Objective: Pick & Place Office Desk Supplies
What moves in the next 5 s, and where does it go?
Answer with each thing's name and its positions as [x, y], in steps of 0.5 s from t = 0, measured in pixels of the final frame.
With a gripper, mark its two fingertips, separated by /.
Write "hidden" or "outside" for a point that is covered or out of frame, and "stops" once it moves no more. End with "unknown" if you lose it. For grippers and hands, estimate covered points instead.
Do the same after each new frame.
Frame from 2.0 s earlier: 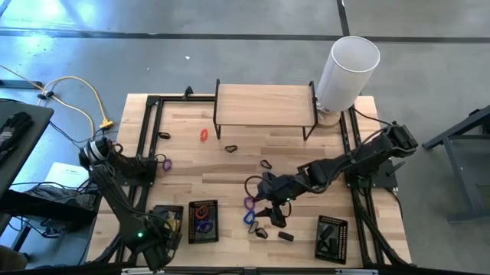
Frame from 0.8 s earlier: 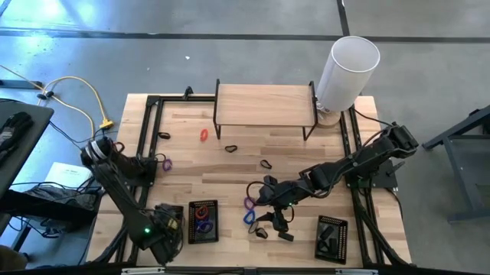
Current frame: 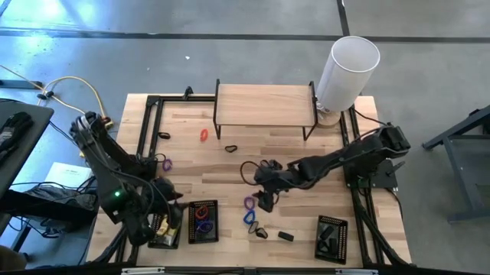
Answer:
purple hair tie: [249, 203] [249, 203] [249, 203] hidden hidden hidden [237, 185] [234, 187] stops
robot's left gripper: [184, 196]/[190, 204] [184, 192]/[190, 202] [182, 195]/[187, 205] [182, 195]/[187, 205] [184, 197]/[188, 207] [188, 191]/[193, 201] [209, 177]/[213, 190] [222, 177]/[225, 191] [232, 179]/[234, 193] [232, 182]/[233, 191] [232, 185]/[232, 186]
robot's right gripper: [253, 196]/[256, 185] [248, 198]/[250, 187] [248, 201]/[249, 190] [251, 203]/[252, 192] [252, 198]/[252, 195] [254, 193]/[254, 191] [240, 185]/[240, 183] [233, 187]/[234, 184] [233, 185]/[233, 183] [233, 189]/[233, 187] [233, 191]/[234, 185]

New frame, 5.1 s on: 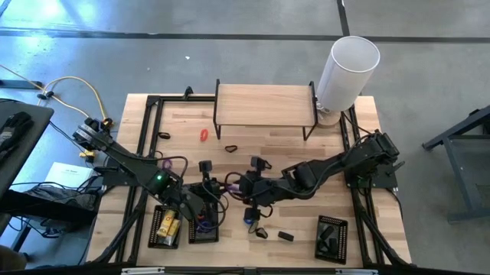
purple hair tie: [233, 188] [220, 200] [207, 211] [200, 222] [203, 225] stops
robot's left gripper: [232, 185]/[232, 186] [218, 193]/[218, 193] [192, 213]/[192, 213] [196, 222]/[196, 223] [201, 227]/[202, 228] [200, 224]/[202, 229] [192, 206]/[194, 211] [169, 150]/[174, 153] [165, 138]/[170, 140] stops
robot's right gripper: [233, 192]/[234, 184] [238, 199]/[242, 184] [237, 192]/[241, 178] [233, 191]/[236, 176] [233, 195]/[236, 181] [234, 197]/[236, 182] [234, 197]/[236, 182] [234, 200]/[237, 185] [237, 204]/[241, 189] [239, 201]/[243, 187] [239, 194]/[243, 181]

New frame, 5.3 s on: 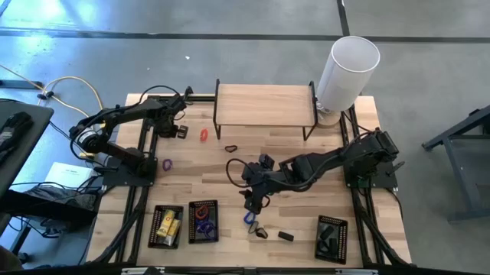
small black oval stick: hidden hidden hidden hidden hidden [184, 157] [194, 172] [206, 202] [211, 205] stops
robot's left gripper: [165, 134]/[170, 135] [166, 131]/[171, 132] [163, 132]/[168, 133] [165, 133]/[166, 133] [169, 131]/[169, 131] [186, 149]/[186, 149] [196, 181]/[196, 181] [204, 207]/[204, 207] [206, 210]/[205, 210] [205, 212]/[205, 212] [208, 208]/[208, 208]
robot's right gripper: [240, 191]/[245, 178] [240, 189]/[245, 176] [241, 189]/[246, 176] [241, 189]/[246, 176] [241, 189]/[246, 176] [238, 188]/[243, 175] [224, 188]/[229, 173] [217, 192]/[220, 177] [218, 208]/[219, 193] [216, 211]/[215, 196] [212, 210]/[210, 200]

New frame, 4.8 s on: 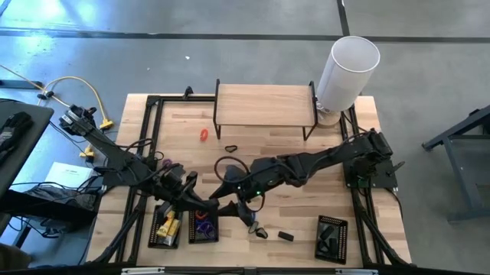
small black oval stick: [213, 204] [213, 203] [214, 205] [257, 241] hidden hidden hidden hidden hidden hidden hidden
robot's left gripper: [207, 208]/[207, 208] [208, 208]/[208, 208] [211, 203]/[207, 210] [212, 203]/[207, 212] [219, 190]/[216, 199] [227, 175]/[225, 183] [232, 173]/[232, 181] [233, 172]/[233, 180] [233, 172]/[232, 180] [232, 178]/[231, 186] [229, 186]/[227, 194]
robot's right gripper: [213, 213]/[210, 199] [210, 202]/[210, 202] [216, 206]/[216, 206] [260, 240]/[260, 240] [308, 252]/[308, 252] [341, 248]/[341, 248] [344, 233]/[344, 233] [335, 241]/[335, 241] [331, 241]/[337, 238] [324, 239]/[332, 234] [297, 217]/[300, 208]

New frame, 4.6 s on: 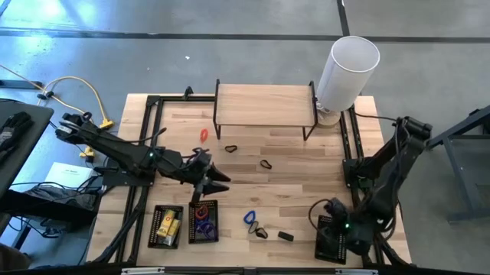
robot's left gripper: [231, 180]/[230, 188] [228, 187]/[227, 196] [223, 199]/[221, 208] [223, 198]/[221, 207] [223, 196]/[221, 205] [222, 196]/[221, 205] [222, 196]/[221, 205] [222, 196]/[221, 204] [223, 192]/[223, 200] stops
robot's right gripper: [320, 236]/[328, 230] [293, 215]/[296, 204] [272, 204]/[273, 192] [285, 237]/[285, 226] [290, 242]/[290, 231] [288, 238]/[288, 227] [289, 236]/[289, 236] [289, 232]/[289, 232] [322, 228]/[322, 228] [340, 246]/[340, 246] [331, 248]/[331, 248]

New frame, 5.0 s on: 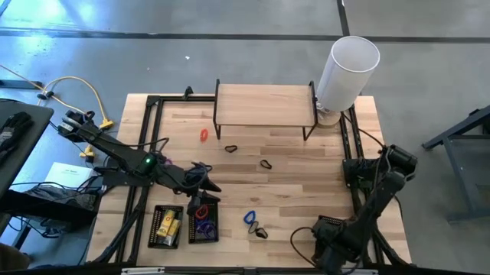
robot's left gripper: [222, 191]/[221, 200] [218, 182]/[219, 189] [182, 154]/[189, 160] [164, 159]/[172, 163] [165, 160]/[173, 163] [168, 165]/[176, 168] [164, 166]/[172, 168] [166, 165]/[173, 168] [166, 167]/[171, 169] [169, 165]/[169, 166] [184, 167]/[184, 167]
robot's right gripper: [331, 248]/[331, 248] [329, 248]/[333, 243] [321, 236]/[327, 228] [305, 230]/[311, 222] [301, 235]/[306, 227] [294, 232]/[299, 224] [294, 234]/[298, 225] [291, 232]/[295, 224] [290, 233]/[294, 225] [288, 232]/[293, 224] [286, 231]/[290, 223]

